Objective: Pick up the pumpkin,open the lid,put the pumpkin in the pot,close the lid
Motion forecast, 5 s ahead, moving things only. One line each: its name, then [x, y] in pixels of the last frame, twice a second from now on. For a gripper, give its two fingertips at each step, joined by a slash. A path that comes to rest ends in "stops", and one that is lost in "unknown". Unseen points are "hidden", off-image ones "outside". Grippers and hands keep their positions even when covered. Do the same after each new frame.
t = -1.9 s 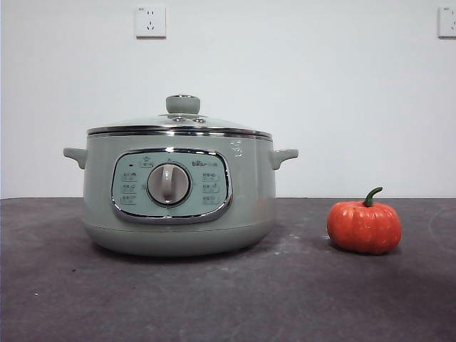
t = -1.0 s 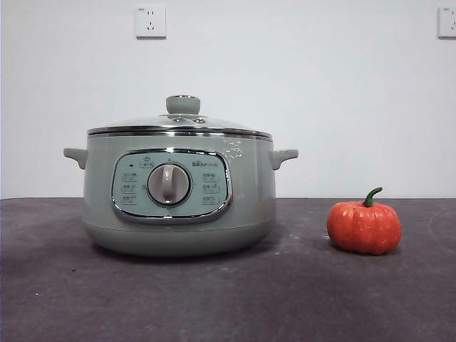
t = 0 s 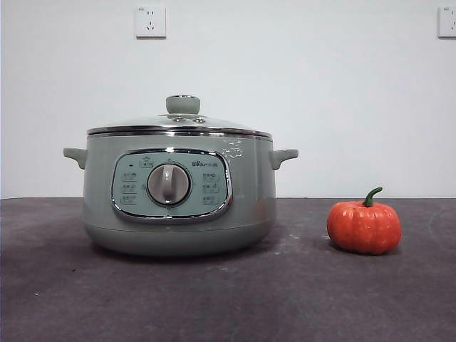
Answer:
orange toy pumpkin: [364, 225] [364, 225] [364, 225] [364, 225] [370, 222] [396, 88] [410, 21] [411, 18] [411, 18] [411, 18] [385, 17]
glass pot lid with green knob: [180, 120] [180, 120] [180, 120] [180, 120] [180, 120] [180, 120] [180, 120] [180, 120] [180, 120] [180, 120] [149, 69]
left gripper: outside outside outside outside outside [109, 42]/[147, 6] [140, 77]/[180, 51] [167, 113]/[209, 100] [170, 115]/[205, 109] [173, 114]/[202, 108] [142, 53]/[174, 47]
right gripper: outside [406, 19]/[455, 31] [345, 142]/[405, 154] [328, 217]/[394, 220] [338, 224]/[400, 220] [359, 80]/[433, 92] [371, 6]/[452, 26] [373, 1]/[455, 21] [374, 1]/[455, 21] [374, 1]/[455, 21] [346, 0]/[423, 26]

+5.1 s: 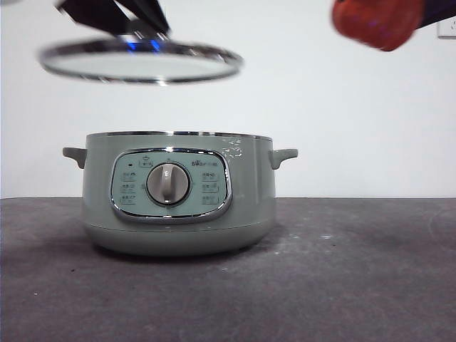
orange toy pumpkin: [378, 17] [241, 78] [196, 141] hidden hidden hidden hidden hidden hidden hidden hidden
glass pot lid with green knob: [141, 56] [76, 0] hidden hidden hidden [112, 29] [167, 81] [177, 107] [178, 110] [180, 116] [182, 120]
left gripper: [134, 37]/[167, 31] outside outside outside outside outside [160, 65]/[192, 60] [170, 94]/[200, 89] [171, 97]/[202, 93] [174, 106]/[204, 102] [174, 113]/[208, 107]
right gripper: [338, 0]/[415, 27] [209, 68]/[266, 84] [163, 154]/[216, 150] [162, 172]/[219, 170] [160, 162]/[224, 162] outside outside outside outside outside outside

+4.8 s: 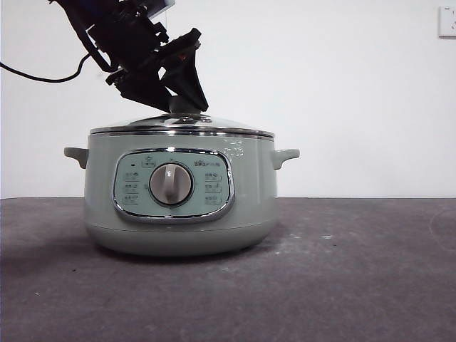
left gripper: [176, 114]/[206, 109] [172, 112]/[209, 103] [159, 96]/[202, 79] [118, 43]/[161, 1] outside outside outside outside outside outside outside

